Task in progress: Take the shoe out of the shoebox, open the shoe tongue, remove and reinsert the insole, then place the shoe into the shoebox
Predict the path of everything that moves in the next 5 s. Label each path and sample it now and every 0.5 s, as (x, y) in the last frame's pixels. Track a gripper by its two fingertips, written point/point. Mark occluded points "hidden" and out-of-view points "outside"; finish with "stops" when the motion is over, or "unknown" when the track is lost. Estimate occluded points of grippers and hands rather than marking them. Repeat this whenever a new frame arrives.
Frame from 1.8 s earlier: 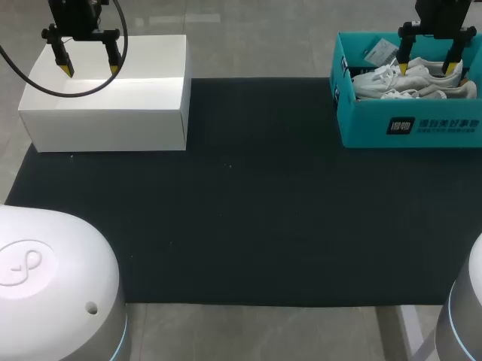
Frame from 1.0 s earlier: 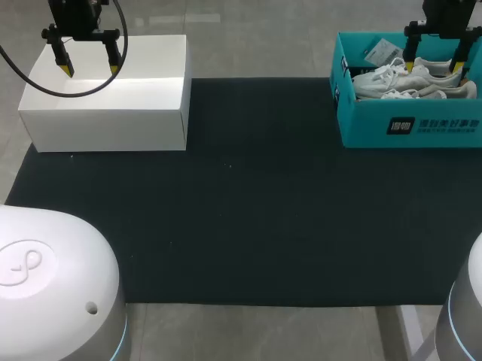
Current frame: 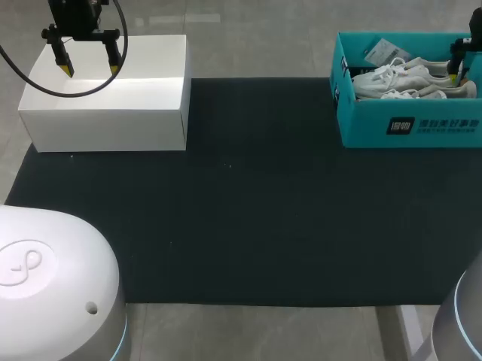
white sneaker: (418, 106) (418, 106) (418, 106) (418, 106) (418, 104) (422, 90) (428, 69) (433, 48) (439, 30) (444, 17) (436, 15)
robot's right gripper: (453, 83)/outside (455, 89)/outside (454, 98)/outside (463, 107)/(476, 106) (468, 107)/(475, 106) (477, 95)/(480, 95) outside outside outside outside outside

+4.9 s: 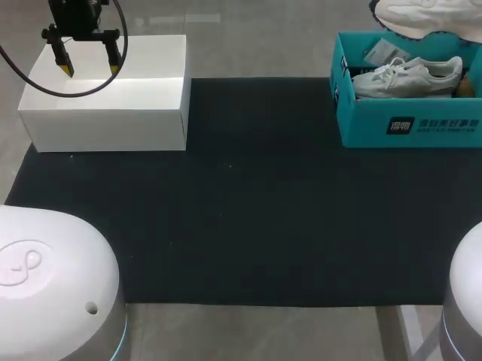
white sneaker: (442, 14) (413, 21) (377, 54) (340, 93) (303, 132) (297, 144) (292, 156) (285, 173) (278, 190) (270, 207) (277, 209)
robot's right gripper: outside outside (438, 48)/(443, 48) (395, 87)/(400, 86) (375, 129)/(380, 129) (364, 156)/(369, 156) (364, 156)/(369, 156) (353, 164)/(358, 164) (344, 188)/(349, 188) (334, 205)/(339, 205) (344, 208)/(348, 208)

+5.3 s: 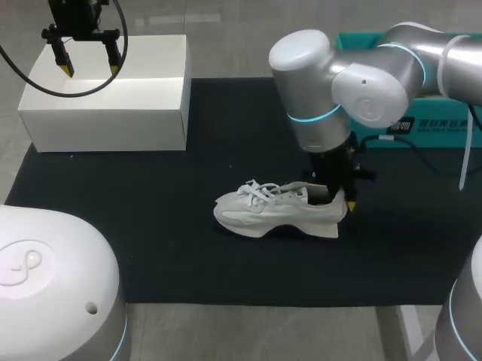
robot's right gripper: (345, 209)/(350, 210) (334, 209)/(354, 210) (308, 193)/(350, 184) (310, 197)/(345, 176) (318, 202)/(342, 174) (359, 207)/(365, 172) (368, 208)/(363, 171) (375, 218)/(373, 184) (370, 216)/(366, 186) (351, 220)/(348, 191) (336, 229)/(333, 200)

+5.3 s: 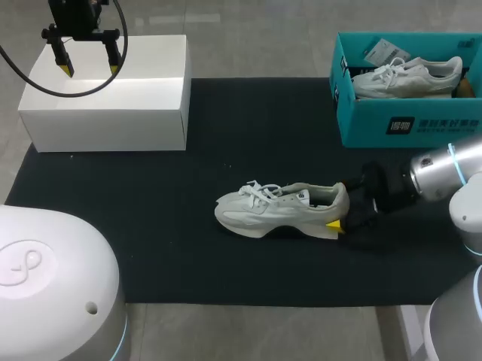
robot's left gripper: (74, 76)/(113, 76) (74, 76)/(113, 76) (74, 76)/(113, 76) (76, 77)/(114, 74) (112, 95)/(151, 91) (161, 126)/(200, 122) (203, 146)/(242, 142) (233, 169)/(274, 170) (252, 188)/(291, 193) (272, 186)/(309, 194) (275, 188)/(312, 198)

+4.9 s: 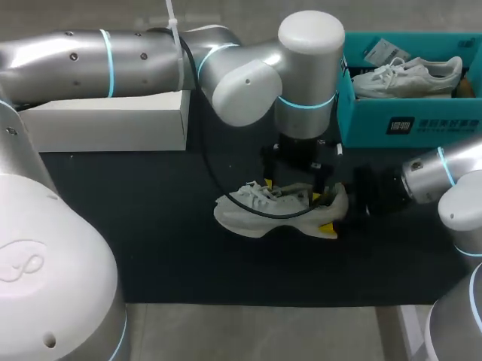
robot's left gripper: (275, 188)/(311, 197) (263, 187)/(300, 195) (263, 186)/(287, 189) (279, 185)/(280, 185) (264, 175)/(265, 175) (227, 182)/(228, 182) (215, 191)/(226, 189) (215, 159)/(244, 165) (228, 126)/(247, 146) (249, 128)/(254, 154) (272, 154)/(273, 159)

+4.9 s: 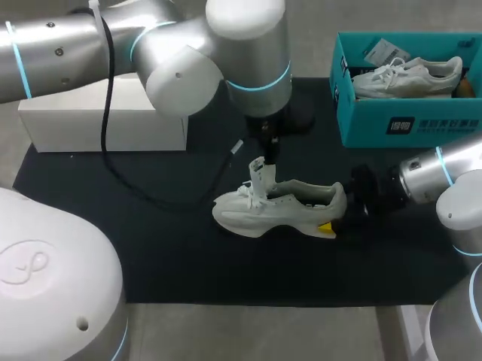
robot's left gripper: (273, 148)/(273, 158) (279, 161)/(279, 161) (290, 168)/(290, 168) (306, 191)/(306, 191) (308, 196)/(308, 196) (300, 207)/(300, 207) (294, 214)/(294, 214) (297, 221)/(297, 221) (297, 220)/(297, 222) (295, 213)/(293, 228) (297, 211)/(297, 226)

